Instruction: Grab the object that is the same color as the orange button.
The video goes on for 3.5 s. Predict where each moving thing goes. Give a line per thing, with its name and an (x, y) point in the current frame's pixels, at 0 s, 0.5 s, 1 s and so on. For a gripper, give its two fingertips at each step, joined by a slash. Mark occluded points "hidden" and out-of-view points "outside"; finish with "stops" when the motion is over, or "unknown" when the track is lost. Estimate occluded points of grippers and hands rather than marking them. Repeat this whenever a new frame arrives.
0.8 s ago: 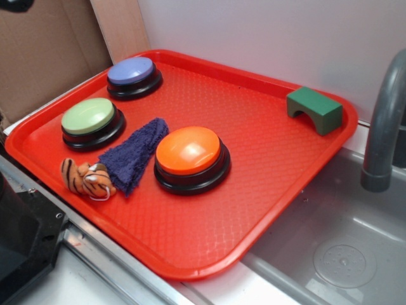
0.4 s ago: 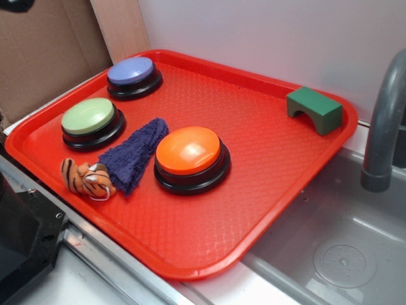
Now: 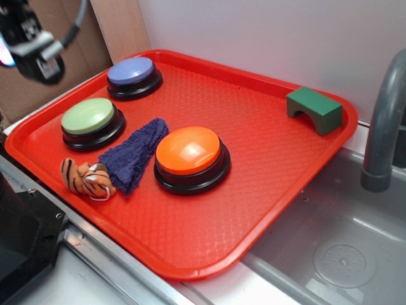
orange striped plush tiger: (88, 179) (89, 178) (90, 177) (102, 170) (121, 158) (125, 152) (122, 99) (117, 23)
dark blue cloth: (133, 156) (133, 155) (134, 154) (142, 147) (154, 135) (159, 132) stops
robot's right gripper: (18, 63)/(52, 74) (55, 145)/(84, 164) (75, 184)/(104, 205) (89, 180)/(118, 201) (108, 169)/(130, 184) (115, 166)/(132, 176) (105, 138)/(123, 143) (98, 55)/(118, 54)

